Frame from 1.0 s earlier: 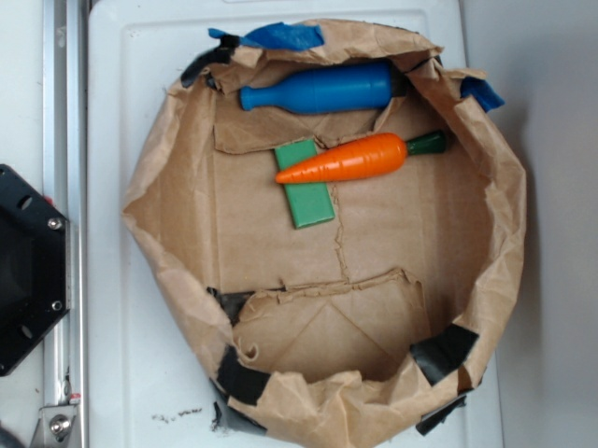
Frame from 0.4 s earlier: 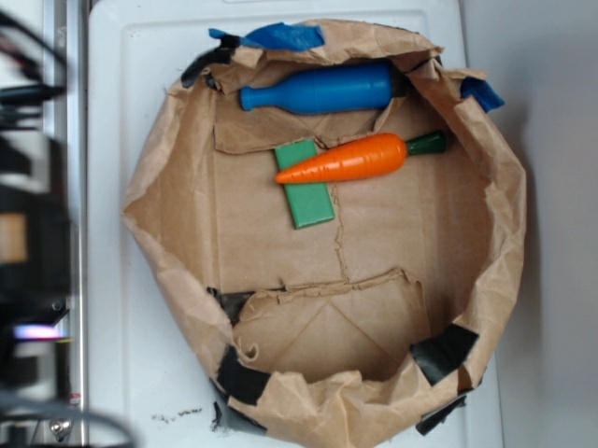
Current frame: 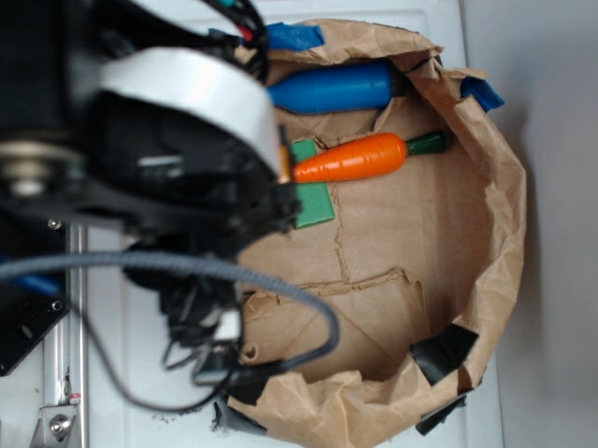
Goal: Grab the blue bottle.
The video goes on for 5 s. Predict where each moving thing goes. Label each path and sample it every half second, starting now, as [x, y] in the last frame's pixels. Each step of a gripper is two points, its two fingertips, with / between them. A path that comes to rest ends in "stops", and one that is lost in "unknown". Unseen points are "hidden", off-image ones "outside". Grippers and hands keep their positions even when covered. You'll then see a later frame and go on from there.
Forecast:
blue plastic bottle: [324, 91] [324, 91] [324, 91] [324, 91] [324, 91] [324, 91] [321, 90] [316, 102] [301, 145] hidden hidden
orange toy carrot: [360, 159] [360, 159] [360, 159] [360, 159] [359, 157] [359, 155] [359, 156] [354, 171] [322, 235] [327, 238] [327, 238]
green block: [305, 183] hidden hidden hidden hidden [305, 183] [305, 183] [300, 187] [276, 206] stops
robot's right gripper: [214, 162]/[225, 282] [287, 137]/[305, 235] [301, 121]/[326, 207] [311, 120]/[342, 203] [339, 95]/[377, 172] [356, 51]/[404, 125] [366, 28]/[417, 99] [371, 39]/[417, 108] [337, 97]/[371, 174] [327, 104]/[359, 186] [327, 105]/[359, 186]

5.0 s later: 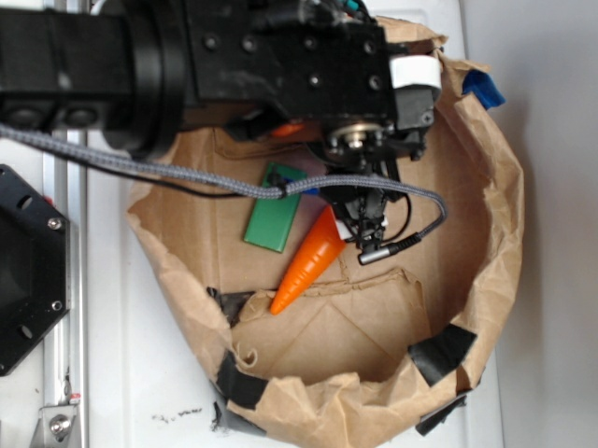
blue plastic bottle: hidden [315, 127] [315, 125] [315, 124] [315, 124] [317, 126] [325, 138] [368, 139] [372, 145] [353, 153] [319, 162]
orange toy carrot: [327, 238] [327, 238] [327, 238] [327, 238] [327, 238] [328, 239] [334, 244] [367, 249] [370, 254] [370, 249] [367, 239]
robot's right gripper: [327, 105]/[359, 186] [348, 81]/[361, 166] [304, 63]/[297, 149] [291, 53]/[289, 138] [287, 60]/[291, 144] [284, 77]/[288, 159] [313, 83]/[319, 163] [382, 91]/[389, 170] [381, 97]/[386, 168] [366, 103]/[371, 168] [304, 86]/[324, 159]

